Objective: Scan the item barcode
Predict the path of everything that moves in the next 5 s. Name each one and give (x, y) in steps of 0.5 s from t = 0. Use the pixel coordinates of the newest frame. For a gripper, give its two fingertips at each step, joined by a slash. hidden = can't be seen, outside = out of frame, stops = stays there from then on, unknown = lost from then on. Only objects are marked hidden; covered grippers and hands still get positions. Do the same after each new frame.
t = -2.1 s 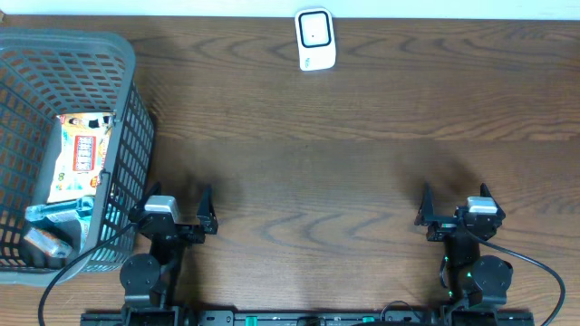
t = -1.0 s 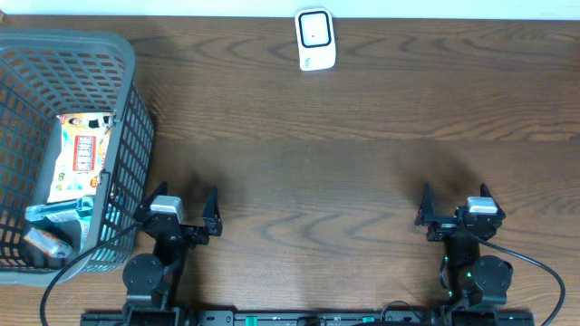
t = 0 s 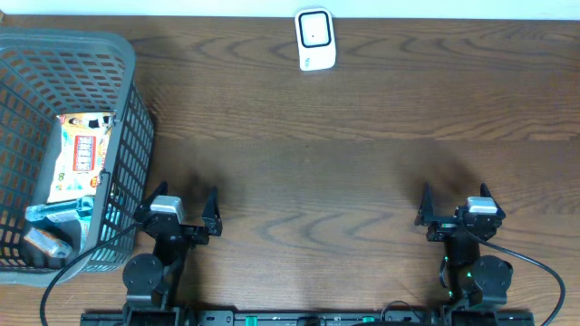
robot's left gripper: (168, 182)/(214, 188) (190, 187)/(232, 200) (198, 184)/(240, 200) (207, 190)/(246, 208) (178, 184)/(225, 188) (144, 160)/(199, 157) (102, 145)/(161, 130) (18, 160)/(68, 116) (25, 219)/(40, 167) (63, 236)/(69, 191) (68, 231)/(74, 187)

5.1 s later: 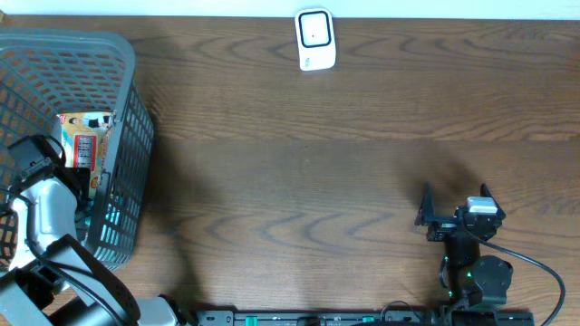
blue mouthwash bottle: (60, 212) hidden hidden (59, 197) hidden hidden hidden (38, 174) (38, 151) (38, 133) hidden
small mint-green packet: (87, 222) hidden hidden (83, 217) (83, 217) hidden hidden (82, 203) (86, 183) (90, 167) hidden
robot's left gripper: (67, 230)/(74, 187) (75, 219)/(79, 205) (60, 210)/(64, 194) (7, 191)/(10, 172) (38, 201)/(42, 184) (74, 220)/(80, 205) (74, 218)/(79, 203) (44, 187)/(48, 170) (42, 151)/(48, 135) (58, 119)/(69, 109) (44, 173)/(51, 157)

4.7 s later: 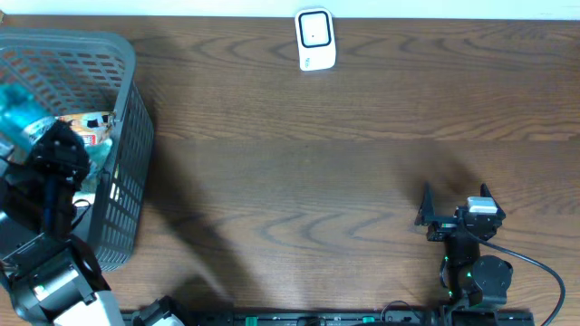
blue mouthwash bottle: (38, 130) hidden hidden hidden hidden (62, 177) (38, 149) (123, 122) (243, 139) (306, 175) (312, 183)
small mint-green packet: (91, 165) hidden hidden hidden hidden (83, 197) (83, 197) hidden hidden (83, 197) (83, 197)
robot's left gripper: (51, 136)/(61, 123) (59, 184)/(65, 168) (81, 208)/(90, 185) (68, 209)/(82, 175) (67, 191)/(71, 181) (40, 175)/(44, 163) outside (118, 103)/(123, 96) (272, 138)/(282, 136) (308, 176)/(318, 177) (296, 174)/(333, 177)

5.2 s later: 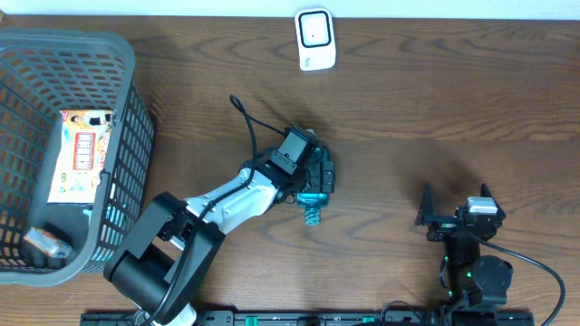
small mint-green packet: (83, 197) (83, 197) (83, 197) hidden (83, 197) hidden hidden hidden hidden (64, 189) (82, 167)
robot's left gripper: (296, 174)/(334, 177) (282, 148)/(323, 156) (184, 88)/(241, 89) outside/(23, 86) (84, 196)/(94, 150) (96, 218)/(107, 179) (90, 239)/(100, 202) (100, 235)/(105, 211) (109, 224)/(110, 222) (31, 158)/(31, 156) (52, 146)/(52, 144)

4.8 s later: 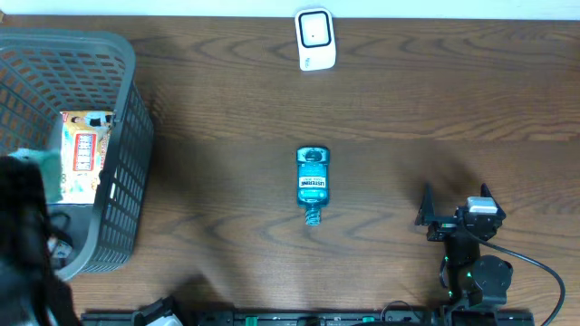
small mint-green packet: (38, 176) (148, 153) (277, 152) (344, 169) (354, 179) stops
robot's left gripper: (8, 160)/(8, 157) (150, 130)/(151, 129) (302, 135)/(303, 136) (363, 165)/(364, 167) (362, 160)/(371, 172) (339, 120)/(359, 143) (124, 47)/(188, 37) outside/(31, 94) (14, 141)/(60, 112) (48, 148)/(94, 130) (65, 158)/(108, 144)

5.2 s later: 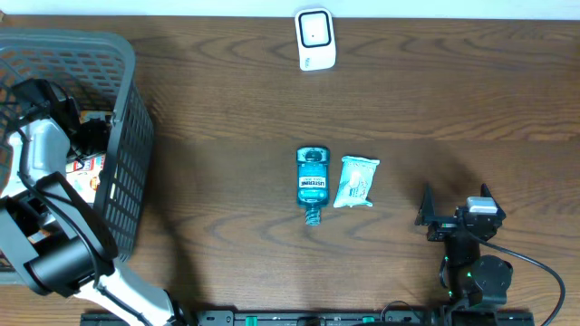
large yellow and white packet: (81, 158) (82, 153) (53, 127) (107, 133) (181, 146) (256, 159) (267, 176) stops
robot's left gripper: (69, 156)/(105, 145) (88, 149)/(90, 148) (43, 118)/(45, 117) (11, 95)/(13, 94) (157, 80)/(159, 80) (259, 130)/(260, 130) (296, 157)/(297, 158) (286, 137)/(307, 141) (145, 93)/(200, 82) (29, 136)/(68, 93) (18, 228)/(25, 176)

